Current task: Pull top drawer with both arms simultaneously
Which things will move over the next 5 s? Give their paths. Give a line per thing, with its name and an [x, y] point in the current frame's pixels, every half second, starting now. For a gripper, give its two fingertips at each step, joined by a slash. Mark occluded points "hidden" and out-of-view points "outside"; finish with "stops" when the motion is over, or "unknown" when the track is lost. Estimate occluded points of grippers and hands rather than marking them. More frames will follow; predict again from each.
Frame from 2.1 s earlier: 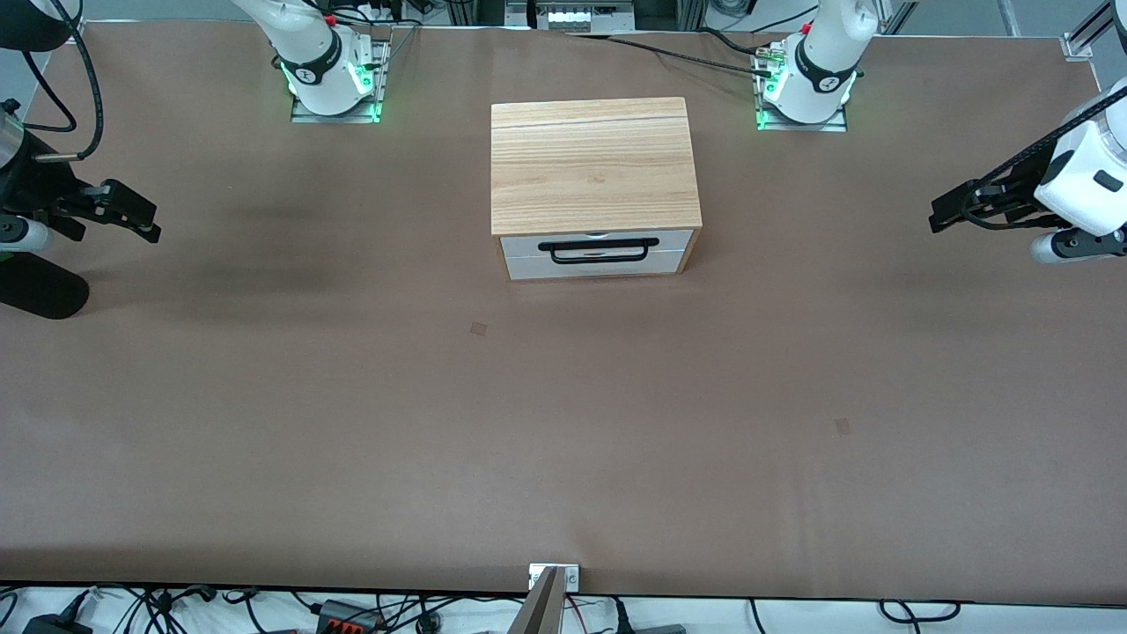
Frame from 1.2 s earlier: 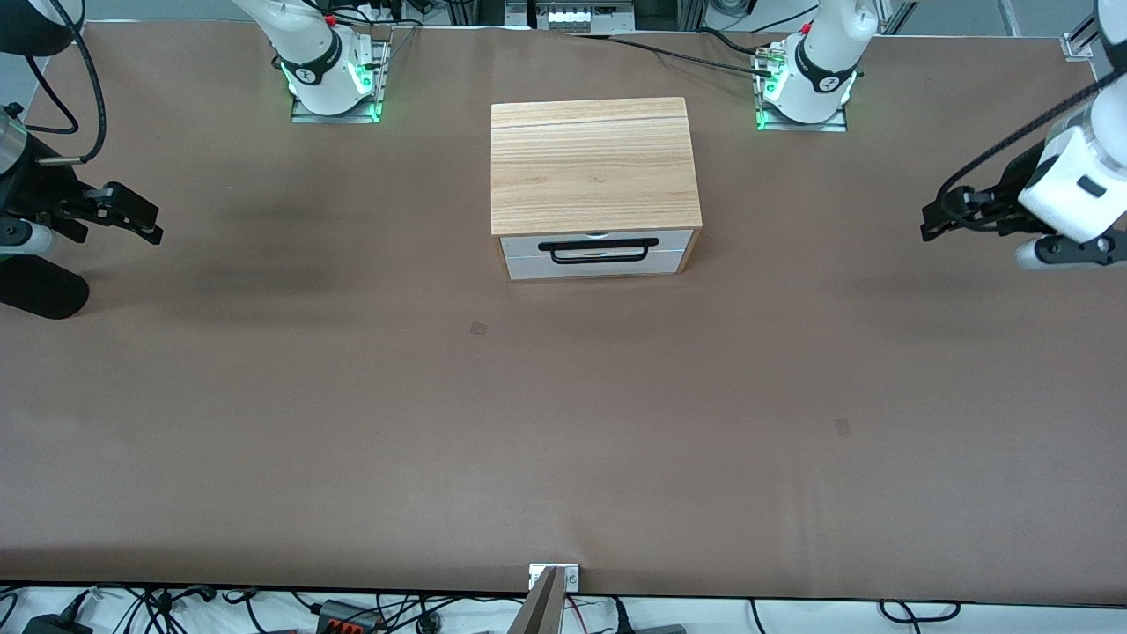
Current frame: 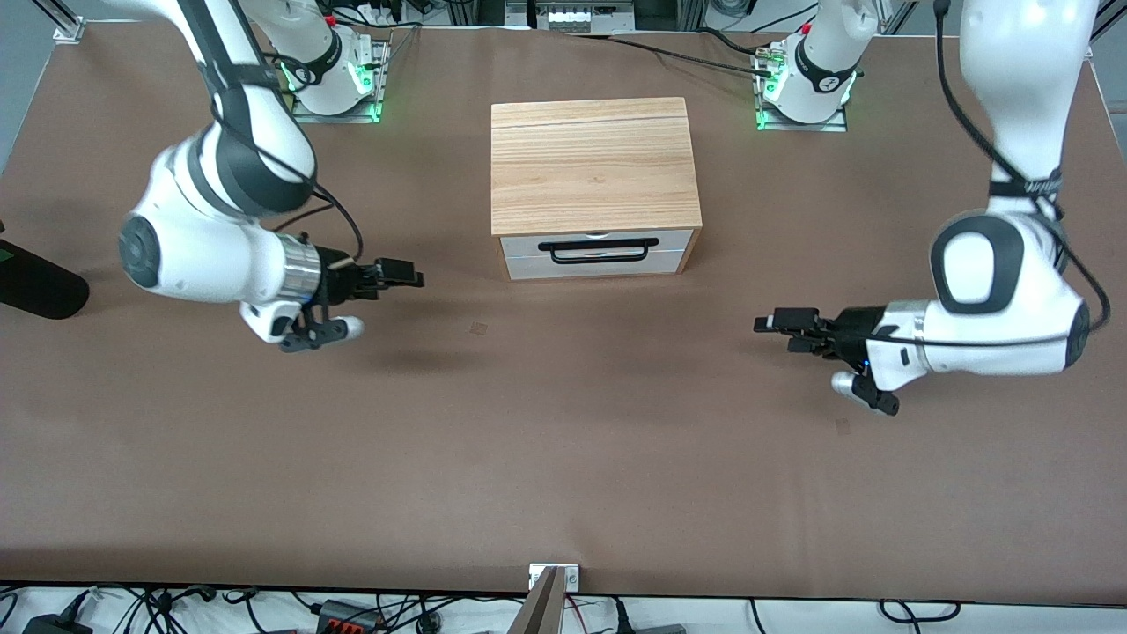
white-fronted wooden drawer with black handle: [595, 187] [595, 187] [595, 187] [595, 187] [595, 187] [595, 187] [595, 188] [595, 190] [596, 200] [596, 213] [597, 226]
robot's left gripper: [756, 325]/[785, 344] [742, 321]/[742, 342] [700, 310]/[700, 329] [667, 281]/[662, 294] [657, 266]/[650, 277] [638, 255]/[632, 262] [635, 255]/[632, 259] [634, 259]/[632, 262] [637, 266]/[635, 268] [638, 285]/[636, 287] [639, 300]/[638, 303]
robot's right gripper: [378, 294]/[420, 281] [464, 303]/[485, 286] [527, 287]/[535, 264] [552, 277]/[553, 254] [569, 262]/[571, 243] [571, 257]/[572, 248] [572, 255]/[572, 251] [572, 256]/[572, 252] [574, 265]/[574, 260] [575, 283]/[575, 278] [576, 298]/[576, 293]

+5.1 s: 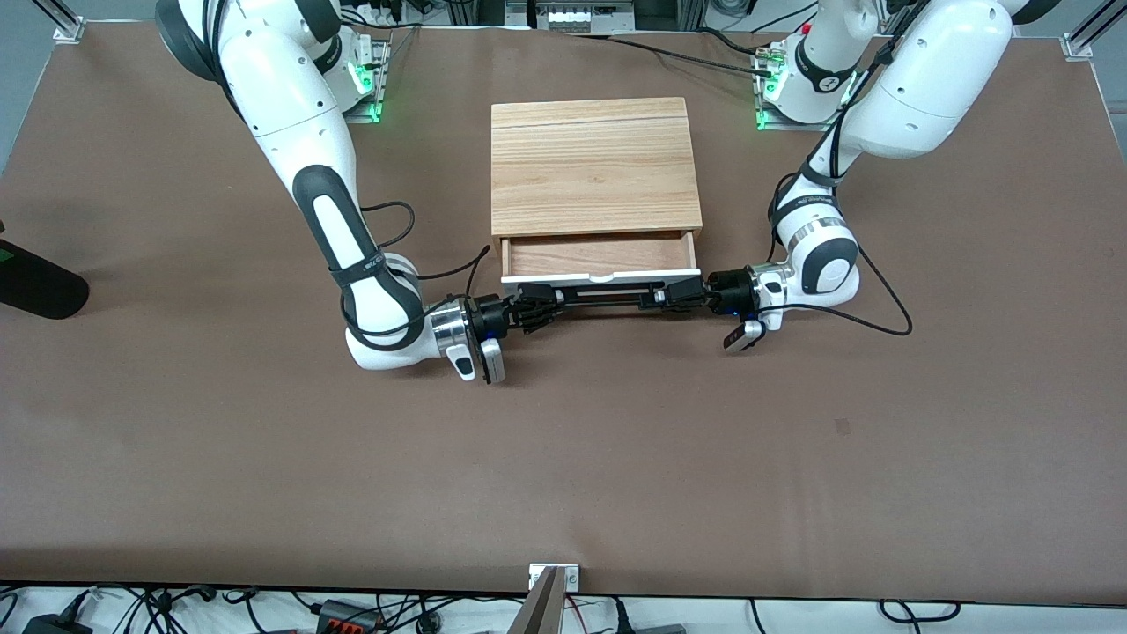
robot's left gripper: [640, 302]/[638, 305] [641, 314]/[639, 317] [649, 318]/[645, 329] [659, 327]/[652, 339] [688, 341]/[683, 357] [723, 349]/[729, 366] [785, 337]/[816, 357] [884, 301]/[937, 321] [954, 290]/[1022, 308] [981, 271]/[1057, 272] [977, 257]/[1056, 259]
robot's right gripper: [576, 300]/[576, 295] [576, 311]/[577, 306] [577, 320]/[578, 315] [571, 351]/[577, 328] [518, 364]/[538, 336] [381, 339]/[417, 308] [284, 316]/[325, 302] [268, 313]/[320, 312] [140, 283]/[208, 288] [43, 255]/[116, 266] [49, 256]/[121, 264]

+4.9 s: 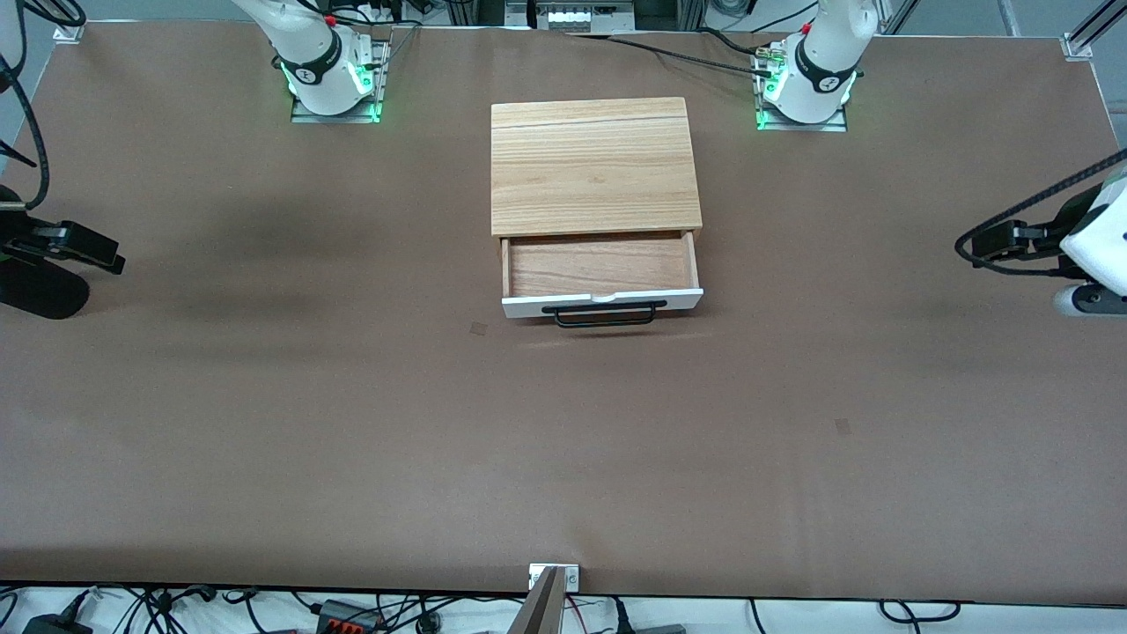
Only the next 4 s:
robot's left gripper: [976, 261]/[1055, 262] [961, 249]/[1037, 251] [955, 234]/[1030, 237] [956, 235]/[1031, 238] [948, 225]/[1021, 229] stops
robot's right gripper: [44, 258]/[117, 266] [72, 227]/[142, 234] [82, 217]/[151, 222] [83, 215]/[154, 216] [79, 215]/[149, 216] [77, 214]/[147, 216] [78, 214]/[148, 216] [89, 202]/[156, 203] [100, 187]/[166, 188]

